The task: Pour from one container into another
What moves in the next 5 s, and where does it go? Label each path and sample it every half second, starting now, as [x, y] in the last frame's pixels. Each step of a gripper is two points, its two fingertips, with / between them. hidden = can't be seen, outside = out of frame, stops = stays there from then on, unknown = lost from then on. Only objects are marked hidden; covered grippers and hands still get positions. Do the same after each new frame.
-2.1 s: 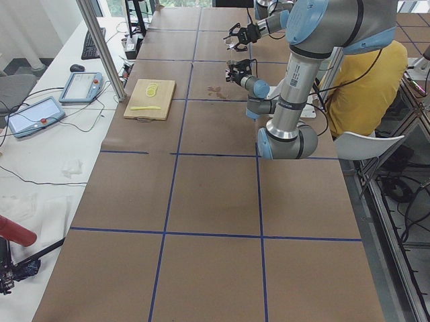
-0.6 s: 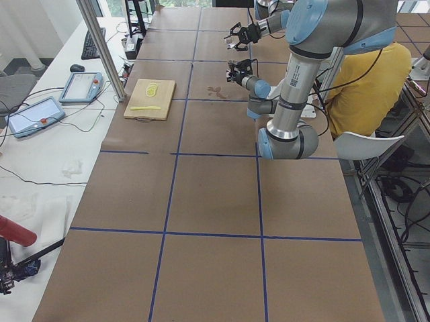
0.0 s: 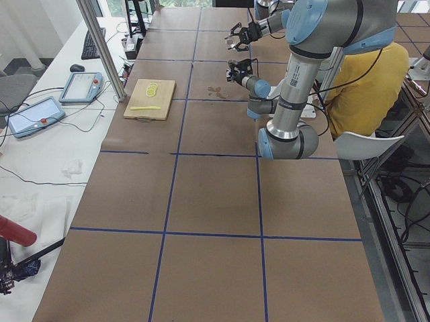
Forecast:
steel jigger: [231, 69] [230, 70] [226, 74] [218, 85] [210, 95] [196, 113] [190, 130] [190, 145] [189, 156] [188, 167] [188, 176]
small clear glass cup: [230, 42] [230, 41] [229, 40] [225, 39] [221, 37] [216, 41] [213, 43] stops
robot's left gripper: [228, 72]/[230, 71] [228, 71]/[230, 70] [222, 75]/[225, 74] [211, 84]/[213, 82] [200, 101]/[201, 99] [185, 115]/[186, 113] [180, 136]/[181, 135] [184, 152]/[185, 149] [183, 171]/[184, 167] [181, 183]/[181, 180] [181, 181]/[181, 178]
robot's right gripper: [228, 50]/[225, 42] [228, 50]/[225, 42] [227, 47]/[224, 39] [223, 45]/[222, 39] [217, 43]/[216, 37] [212, 48]/[212, 42] [210, 50]/[210, 45] stops

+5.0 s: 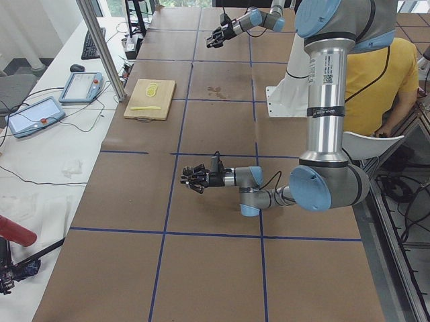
robot's left gripper: [181, 182]/[181, 178] [183, 182]/[184, 178] [184, 181]/[185, 177] [186, 183]/[187, 179] [187, 183]/[188, 180] [187, 184]/[188, 180] [187, 184]/[188, 181] [187, 186]/[189, 179] [188, 190]/[192, 175] [191, 194]/[196, 177] [197, 191]/[202, 175]

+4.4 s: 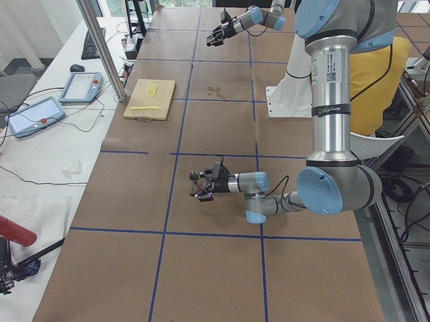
small clear glass cup: [210, 40] [210, 40] [210, 39] [210, 38] [209, 39] [209, 39] [209, 45] [209, 52] [210, 58] [212, 59] [213, 59]
robot's left gripper: [190, 194]/[195, 177] [196, 191]/[201, 174] [204, 194]/[210, 177] [216, 208]/[222, 190] [213, 223]/[219, 204] [177, 225]/[184, 206] [144, 220]/[152, 200] [152, 205]/[160, 185] [153, 198]/[161, 178] [153, 195]/[160, 174] [153, 194]/[160, 173]
robot's right gripper: [207, 47]/[207, 42] [207, 47]/[207, 41] [207, 46]/[207, 41] [208, 45]/[208, 40] [207, 46]/[207, 40] [207, 46]/[207, 41] [206, 51]/[206, 46] [206, 61]/[206, 56] [208, 64]/[208, 60] [210, 65]/[210, 61] [211, 66]/[211, 61]

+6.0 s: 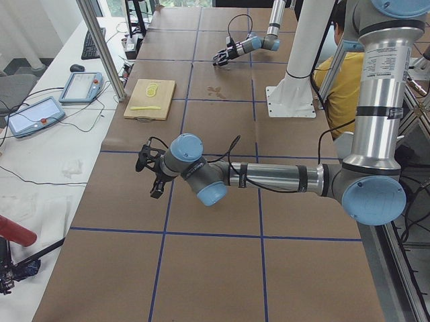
robot's left gripper: [153, 193]/[160, 171] [153, 192]/[160, 171] [153, 192]/[160, 171] [153, 193]/[160, 172] [153, 195]/[160, 174] [154, 199]/[160, 177] [157, 206]/[165, 186] [170, 211]/[176, 190] [178, 222]/[183, 199] [193, 229]/[198, 205] [201, 226]/[209, 204]
robot's right gripper: [214, 67]/[214, 61] [219, 67]/[218, 59] [225, 64]/[224, 56] [230, 50]/[228, 44] [219, 43]/[217, 37] [200, 32]/[199, 25] [199, 13]/[196, 7] [208, 11]/[205, 6] [211, 9]/[207, 4] stops

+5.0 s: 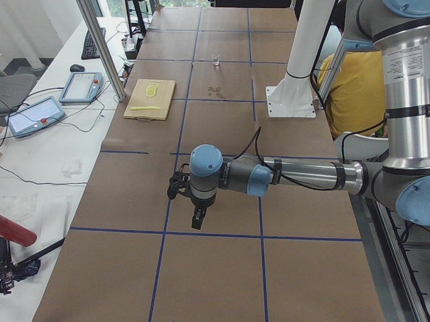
robot's left gripper: [200, 226]/[208, 204] [215, 234]/[221, 211] [209, 235]/[216, 211] [204, 235]/[210, 212] [200, 231]/[204, 207] [196, 230]/[201, 206] [199, 231]/[203, 207] [204, 233]/[207, 209] [204, 232]/[207, 208] [206, 229]/[209, 204] [207, 227]/[210, 203]

